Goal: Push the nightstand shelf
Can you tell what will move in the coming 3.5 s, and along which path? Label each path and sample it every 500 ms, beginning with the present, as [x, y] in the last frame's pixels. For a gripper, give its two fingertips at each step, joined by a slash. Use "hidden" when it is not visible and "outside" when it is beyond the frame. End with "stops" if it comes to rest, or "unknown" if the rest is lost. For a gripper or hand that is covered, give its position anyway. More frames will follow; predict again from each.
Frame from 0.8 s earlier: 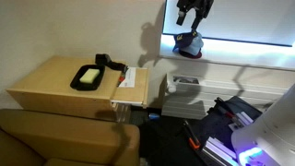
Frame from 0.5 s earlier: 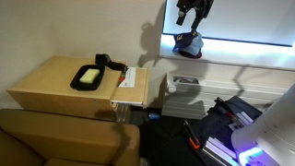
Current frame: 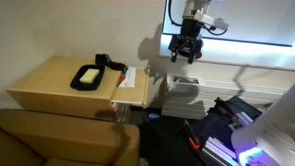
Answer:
wooden nightstand drawer: [130, 87] [130, 87] [130, 87] [130, 87] [129, 87] [124, 87] [112, 86] [108, 86]
black robot gripper: [173, 61]/[190, 63] [169, 75]/[185, 76] [164, 89]/[180, 89] [159, 101]/[175, 101] [151, 102]/[166, 101] [141, 102]/[157, 101] [129, 99]/[144, 98] [126, 99]/[141, 98]

